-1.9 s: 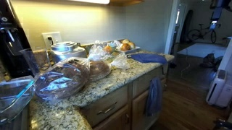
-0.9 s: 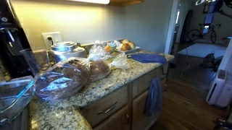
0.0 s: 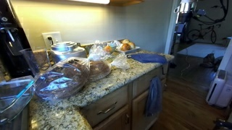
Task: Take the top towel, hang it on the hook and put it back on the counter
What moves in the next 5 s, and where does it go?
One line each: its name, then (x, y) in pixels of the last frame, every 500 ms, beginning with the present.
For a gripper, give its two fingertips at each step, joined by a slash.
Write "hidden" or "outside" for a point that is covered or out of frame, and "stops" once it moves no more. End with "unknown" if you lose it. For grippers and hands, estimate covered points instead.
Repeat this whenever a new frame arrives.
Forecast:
gripper: (181, 37)/(178, 39) (177, 39)/(175, 41) (165, 40)/(163, 43) (160, 42)/(158, 45) (157, 45)/(155, 48) (151, 49)/(149, 52) (148, 52)/(147, 55) (147, 55)/(146, 56) (146, 55)/(146, 55) (147, 52)/(147, 53) (147, 51)/(148, 52)

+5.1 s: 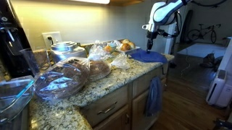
gripper: (147, 52)/(148, 53) (148, 53)/(148, 54) (148, 51)/(148, 52) (148, 47)/(148, 47) (147, 47)/(147, 47) (148, 48)/(149, 49) (149, 48)/(150, 50) (149, 50)/(151, 54) (148, 52)/(149, 55) stops

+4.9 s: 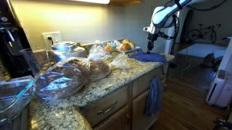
blue oven mitt: (150, 57) (152, 53) (157, 53) (157, 55) (157, 57) (158, 58) (159, 58) (159, 58) (159, 58) (158, 58) (157, 57)
gripper: (148, 53)/(148, 54) (149, 47)/(149, 47) (153, 45)/(153, 45) (155, 52)/(155, 52) (154, 53)/(154, 54) (154, 49)/(153, 52) (156, 48)/(153, 51) (157, 52)/(152, 54) (157, 54)/(151, 55) (153, 55)/(150, 55) (151, 54)/(150, 54)

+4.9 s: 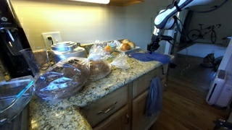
blue oven mitt: (157, 57) (155, 55) (157, 53) (158, 55) (159, 57) (159, 57) (159, 56) (157, 54) (156, 51) (160, 50) (170, 58)
gripper: (152, 54)/(150, 54) (150, 49)/(149, 49) (152, 45)/(151, 46) (153, 49)/(152, 50) (153, 52)/(153, 53) (154, 51)/(152, 52) (153, 51)/(153, 52) (151, 48)/(151, 48) (150, 43)/(150, 44) (154, 41)/(153, 42) (162, 49)/(162, 50)

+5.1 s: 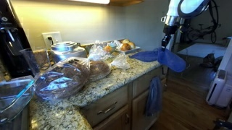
blue oven mitt: (171, 60) (173, 61) (178, 64) (185, 70) (187, 76) (188, 78) (187, 78) (188, 81) (185, 82) (183, 83) (180, 84)
gripper: (163, 50)/(163, 50) (164, 50)/(163, 51) (168, 52)/(168, 53) (174, 59)/(174, 60) (177, 66)/(177, 67) (177, 66)/(177, 67) (177, 67)/(177, 68) (178, 70)/(178, 71) (176, 71)/(176, 72) (173, 72)/(173, 73) (172, 74)/(172, 75)

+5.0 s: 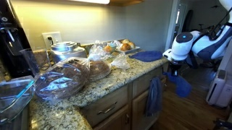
blue oven mitt: (180, 84) (179, 85) (179, 86) (176, 86) (175, 87) (179, 89) (180, 88) (179, 86) (178, 86) (178, 89) (166, 91)
gripper: (172, 74)/(172, 75) (173, 76)/(173, 77) (171, 76)/(172, 77) (168, 76)/(168, 77) (167, 77)/(167, 78) (171, 80)/(171, 80) (173, 79)/(174, 80) (172, 76)/(173, 77) (172, 76)/(172, 77) (171, 79)/(172, 80) (169, 79)/(170, 81)

